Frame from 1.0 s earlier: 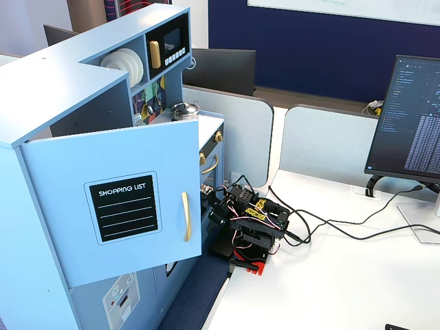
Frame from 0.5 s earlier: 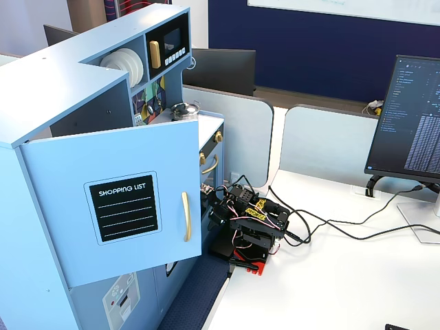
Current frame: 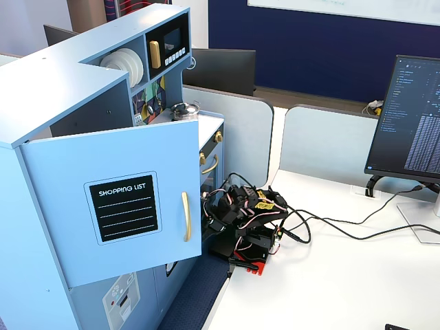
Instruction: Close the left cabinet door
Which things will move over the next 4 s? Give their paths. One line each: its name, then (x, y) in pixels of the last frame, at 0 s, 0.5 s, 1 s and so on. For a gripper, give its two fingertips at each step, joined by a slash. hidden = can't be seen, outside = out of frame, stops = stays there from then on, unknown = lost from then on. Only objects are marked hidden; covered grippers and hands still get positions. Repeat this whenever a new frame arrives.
blue cabinet door with shopping list: (119, 200) (119, 200) (119, 200) (119, 200) (110, 194) (96, 185) (88, 179) stops
black robot gripper: (195, 237)/(201, 241) (210, 236)/(219, 240) (212, 241)/(222, 244) (205, 240)/(215, 244) (184, 223)/(191, 229) (155, 199)/(159, 206) (146, 191)/(148, 198) (175, 209)/(179, 216) (199, 219)/(201, 223)

